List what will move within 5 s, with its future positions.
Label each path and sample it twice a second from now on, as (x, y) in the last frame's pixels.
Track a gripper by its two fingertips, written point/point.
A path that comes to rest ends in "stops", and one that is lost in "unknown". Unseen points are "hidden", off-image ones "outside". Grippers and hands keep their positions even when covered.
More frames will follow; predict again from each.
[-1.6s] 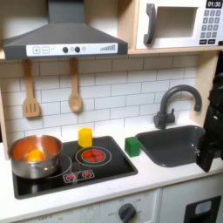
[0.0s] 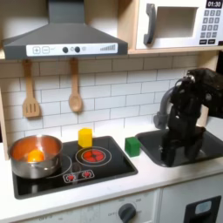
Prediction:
gripper: (170, 162)/(188, 156) (158, 155)/(176, 150) (151, 148)/(168, 143) (143, 141)/(160, 136) (140, 136)/(156, 132) (133, 133)/(149, 129) (131, 133)/(145, 129) (128, 135)/(143, 131) (126, 140)/(140, 137) (125, 143)/(139, 139) (125, 147)/(140, 144)

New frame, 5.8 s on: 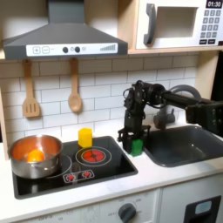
green block: (135, 146) (136, 144) (139, 139) (135, 135) (126, 130) (111, 128) (99, 128) (89, 126) (77, 124) (68, 126) (60, 129)
gripper: (128, 149)/(136, 147) (129, 148)/(136, 146) (131, 141)/(139, 139) (128, 137)/(136, 134) (120, 134)/(128, 131) (103, 131)/(111, 128) (89, 130)/(97, 127) (79, 128)/(87, 125) (69, 127)/(76, 124) (58, 128)/(65, 125) (50, 131)/(58, 128)

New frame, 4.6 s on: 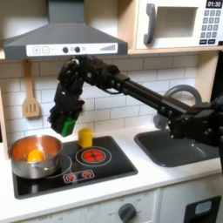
green block: (67, 126) (58, 129) (50, 129) (44, 130) (46, 155) (45, 157) (45, 159) (44, 159) (44, 160) (49, 159) (57, 159)
steel pot: (36, 157) (36, 157) (36, 157) (36, 157) (36, 157) (36, 157) (36, 157) (36, 157) (36, 157) (41, 157) (50, 157)
orange toy fruit: (36, 158) (36, 158) (36, 158) (36, 158) (27, 158) (26, 158) (26, 158) (26, 158) (25, 158) (30, 158) (39, 158)
gripper: (57, 129)/(64, 125) (49, 131)/(56, 128) (40, 131)/(48, 128) (34, 131)/(41, 129) (30, 135)/(43, 131) (30, 136)/(45, 131) (36, 140)/(42, 138) (42, 149)/(42, 149) (49, 153)/(49, 153) (55, 153)/(55, 153) (65, 151)/(65, 151)

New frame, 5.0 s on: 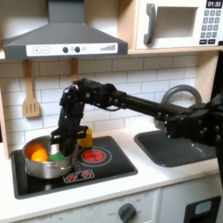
green block: (57, 159) (62, 158) (66, 158) (68, 158) stops
steel pot: (50, 157) (54, 157) (58, 157) (59, 156) stops
orange toy fruit: (39, 158) (43, 158) (47, 157) (49, 157) stops
gripper: (65, 151)/(65, 151) (71, 151)/(71, 151) (75, 148)/(75, 148) (73, 145)/(76, 144) (72, 136)/(87, 132) (79, 130)/(94, 126) (81, 126)/(96, 123) (78, 127)/(93, 123) (77, 128)/(92, 124) (78, 126)/(93, 123) (78, 128)/(92, 125)

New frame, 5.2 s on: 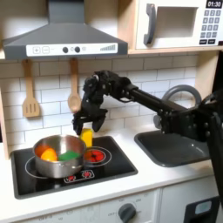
yellow block: (85, 138) (85, 138) (85, 138) (85, 138) (87, 136) (89, 130) (92, 124) (93, 120) (85, 122) (76, 124) (67, 130)
gripper: (77, 131)/(92, 128) (77, 133)/(91, 130) (78, 134)/(89, 131) (79, 135)/(90, 132) (81, 134)/(92, 131) (82, 124)/(93, 121) (86, 118)/(97, 115) (87, 115)/(98, 112) (80, 118)/(92, 115) (71, 120)/(82, 117) (63, 126)/(75, 123)

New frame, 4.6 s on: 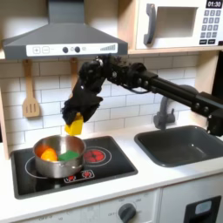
yellow block: (74, 125) (65, 131) (63, 142) (61, 147) (61, 148) (62, 148) (63, 149) stops
gripper: (69, 120)/(81, 118) (61, 127)/(72, 124) (54, 134)/(66, 130) (52, 136)/(68, 131) (55, 140)/(71, 135) (60, 151)/(76, 145) (71, 148)/(78, 146) (82, 145)/(82, 145) (88, 144)/(88, 144) (86, 137)/(86, 137) (80, 136)/(80, 136)

